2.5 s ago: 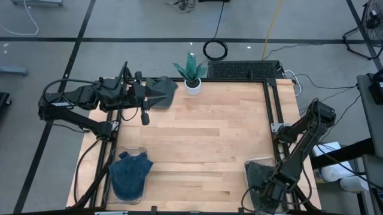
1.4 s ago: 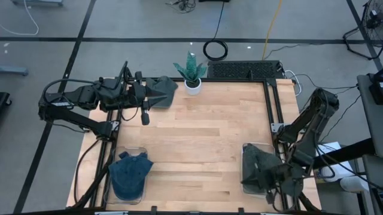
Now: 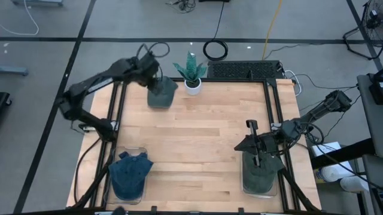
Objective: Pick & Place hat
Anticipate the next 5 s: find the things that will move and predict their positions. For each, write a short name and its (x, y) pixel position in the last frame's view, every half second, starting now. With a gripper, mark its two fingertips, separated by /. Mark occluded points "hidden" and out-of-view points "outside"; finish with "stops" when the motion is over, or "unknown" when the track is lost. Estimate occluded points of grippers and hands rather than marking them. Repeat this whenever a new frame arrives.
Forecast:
green baseball cap: (162, 93) (162, 93) (162, 93) (161, 92) (161, 92) (160, 92) (161, 94) (171, 112) (183, 142) (183, 149) (182, 154)
robot's left gripper: (152, 82)/(155, 85) (157, 82)/(165, 86) (157, 88)/(164, 91) (162, 86)/(168, 90) (161, 89)/(168, 93) (163, 91)/(164, 92) (166, 92)/(166, 92) (172, 106)/(172, 106) (176, 147)/(176, 147) (176, 152)/(176, 152) (176, 158)/(176, 158)
robot's right gripper: (234, 149)/(234, 149) (234, 150)/(234, 150) (234, 149)/(234, 149) (234, 149)/(234, 149) (234, 150)/(234, 150) (234, 150)/(234, 150) (234, 150)/(234, 150) (230, 144)/(230, 144) (213, 147)/(214, 140) (201, 148)/(203, 136) (200, 149)/(201, 137)

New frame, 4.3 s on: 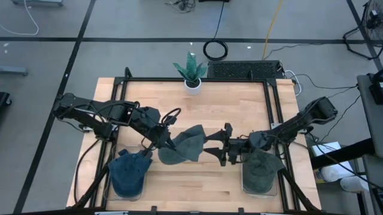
green baseball cap: (183, 146) (182, 153) (182, 154) (182, 154) (191, 154) (215, 162) (244, 172) (245, 174) (238, 175) (234, 175) (235, 174)
robot's left gripper: (176, 149)/(176, 149) (175, 157)/(175, 157) (176, 158)/(176, 158) (177, 156)/(177, 156) (177, 156)/(177, 157) (184, 145)/(182, 148) (207, 149)/(204, 156) (222, 160)/(213, 168) (219, 165)/(211, 173) (216, 168)/(207, 175) (215, 166)/(207, 173)
robot's right gripper: (204, 150)/(205, 139) (200, 144)/(203, 133) (200, 151)/(199, 138) (197, 149)/(196, 146) (202, 143)/(202, 142) (229, 151)/(229, 151) (250, 173)/(249, 173) (241, 179)/(241, 178) (238, 169)/(237, 169) (235, 174)/(235, 174) (234, 172)/(234, 172)

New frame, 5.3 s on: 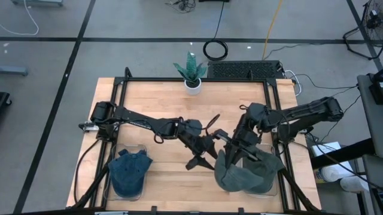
green baseball cap: (236, 173) (237, 173) (238, 172) (237, 170) (233, 167) (230, 164) (230, 160) (230, 157) (230, 154) (231, 152) (228, 142)
robot's left gripper: (219, 161)/(213, 170) (215, 169)/(208, 178) (217, 171)/(210, 179) (213, 168)/(207, 174) (216, 169)/(209, 176) (215, 175)/(208, 181) (209, 178)/(209, 178) (211, 171)/(211, 172) (214, 151)/(214, 152) (213, 147)/(213, 147) (211, 136)/(211, 137)
robot's right gripper: (229, 168)/(228, 168) (235, 172)/(235, 172) (234, 169)/(233, 169) (235, 167)/(235, 167) (229, 159)/(228, 159) (227, 159)/(227, 159) (224, 155)/(220, 152) (222, 134)/(218, 121) (230, 146)/(227, 135) (234, 153)/(233, 142) (236, 159)/(234, 147)

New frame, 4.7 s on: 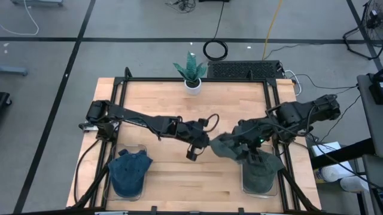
green baseball cap: (231, 149) (226, 138) (226, 137) (228, 132) (254, 151) (262, 167) (262, 170) stops
robot's left gripper: (212, 144)/(212, 144) (209, 135)/(209, 135) (209, 134)/(209, 135) (209, 134)/(208, 138) (205, 140)/(203, 145) (201, 137)/(201, 141) stops
robot's right gripper: (236, 159)/(234, 148) (234, 157)/(232, 145) (231, 158)/(229, 149) (238, 149)/(237, 149) (263, 152)/(263, 152) (269, 176)/(269, 176) (266, 181)/(266, 181) (257, 169)/(257, 169) (257, 172)/(257, 171) (253, 172)/(254, 170) (252, 170)/(251, 168)

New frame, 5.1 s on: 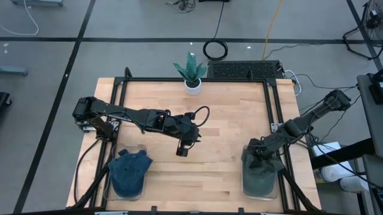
green baseball cap: (262, 170) (260, 168) (258, 165) stops
robot's left gripper: (201, 136)/(201, 141) (201, 136)/(201, 141) (201, 136)/(201, 141) (201, 136)/(201, 141) (200, 137)/(200, 141) (200, 135)/(199, 139) (179, 127)/(178, 132) (160, 119)/(159, 123) (149, 115)/(149, 119) (146, 119)/(146, 124) (142, 118)/(142, 122)
robot's right gripper: (250, 168)/(249, 165) (247, 165)/(247, 159) (251, 160)/(251, 154) (261, 158)/(263, 154) (270, 147)/(271, 145) (274, 124)/(271, 119) (262, 122)/(258, 112) (265, 115)/(265, 104) (252, 120)/(254, 110) (246, 124)/(247, 115) (242, 118)/(245, 109)

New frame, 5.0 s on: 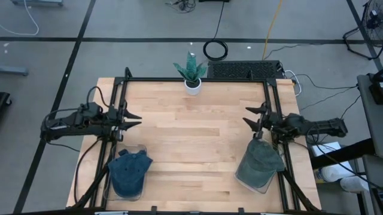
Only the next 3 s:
robot's left gripper: (142, 118)/(142, 122) (142, 120)/(142, 124) (150, 124)/(149, 128) stops

